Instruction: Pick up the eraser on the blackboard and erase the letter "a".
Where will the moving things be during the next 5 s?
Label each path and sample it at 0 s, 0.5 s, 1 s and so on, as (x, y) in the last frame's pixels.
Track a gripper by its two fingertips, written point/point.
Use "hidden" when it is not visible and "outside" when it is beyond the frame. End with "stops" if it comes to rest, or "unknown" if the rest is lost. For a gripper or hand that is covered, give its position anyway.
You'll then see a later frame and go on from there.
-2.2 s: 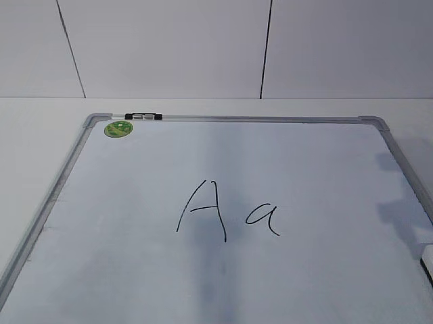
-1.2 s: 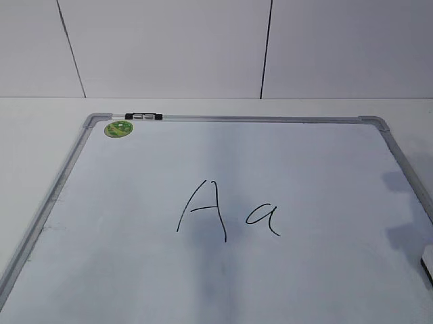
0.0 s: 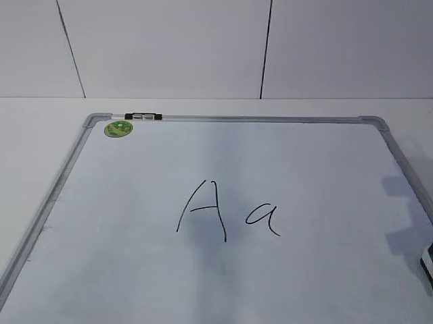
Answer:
white eraser with black felt: (432, 302) (432, 302) (432, 302) (432, 302) (432, 302) (432, 297) (432, 288) (432, 278) (432, 266) (432, 254) (432, 249)
robot's left gripper: outside outside outside outside outside outside outside outside/(5, 94) (18, 135)/(45, 134) (55, 131)/(78, 131) (76, 164)/(95, 163)
robot's right gripper: outside outside outside outside outside outside outside outside (432, 253)/outside (418, 250)/outside (418, 257)/outside

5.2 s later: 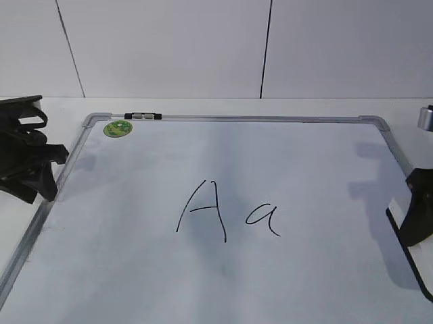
white eraser with black felt: (432, 247) (432, 238) (427, 228) (427, 225) (418, 220) (403, 211) (346, 193) (312, 218) (305, 220) (299, 225) (289, 226)
robot's left gripper: (79, 173)/(96, 172) (83, 168)/(98, 167) (81, 170)/(96, 169) (81, 177)/(96, 176) (87, 177)/(91, 177) stops
robot's right gripper: (415, 248)/outside (406, 236)/outside (399, 221)/outside (400, 222)/outside (400, 221)/outside (379, 210)/(421, 210) (323, 182)/(359, 174) (290, 219)/(323, 205) (282, 215)/(314, 202) (278, 223)/(309, 210) (261, 229)/(292, 214)

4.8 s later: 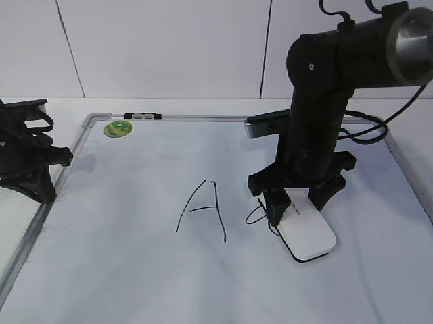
white eraser with black felt: (296, 224) (281, 229) (281, 228) (294, 218) (285, 217) (272, 222) (268, 223) (284, 214) (285, 214) (279, 218) (276, 221)
robot's right gripper: (274, 223)/(306, 211) (257, 232)/(287, 215) (265, 230)/(296, 216) (278, 215)/(311, 207) (261, 219)/(292, 206) (244, 224)/(275, 212) (247, 223)/(278, 209) (264, 213)/(295, 202) (265, 214)/(296, 202) (256, 221)/(287, 206) (255, 222)/(286, 207)

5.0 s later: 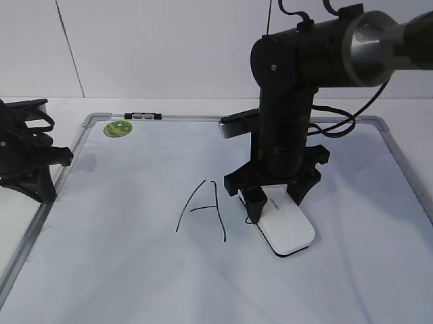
white eraser with black felt: (277, 220) (267, 227) (267, 227) (265, 230) (262, 232) (263, 230) (292, 212) (306, 152) (359, 112) (390, 143) (401, 169)
robot's right gripper: (255, 222)/(286, 207) (245, 229)/(277, 214) (249, 227)/(280, 212) (264, 216)/(296, 205) (242, 232)/(274, 215) (244, 230)/(275, 214) (274, 211)/(306, 200) (278, 150)/(310, 142) (337, 111)/(373, 107) (369, 136)/(407, 134) (379, 169)/(418, 165)

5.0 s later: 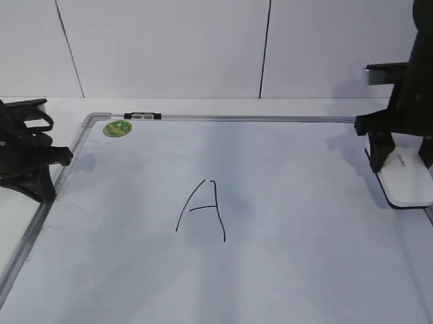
white eraser with black felt: (401, 169) (408, 171) (412, 175) (411, 185) (413, 188) (411, 188) (409, 188) stops
robot's right gripper: (379, 169)/(418, 165) (390, 170)/(431, 167) (389, 176)/(428, 172) (389, 187)/(427, 185) (391, 191)/(429, 188) (393, 190)/(431, 187) (388, 190)/(426, 188) (387, 191)/(425, 189) (385, 192)/(428, 189) (383, 192)/(425, 189) (376, 173)/(419, 170)

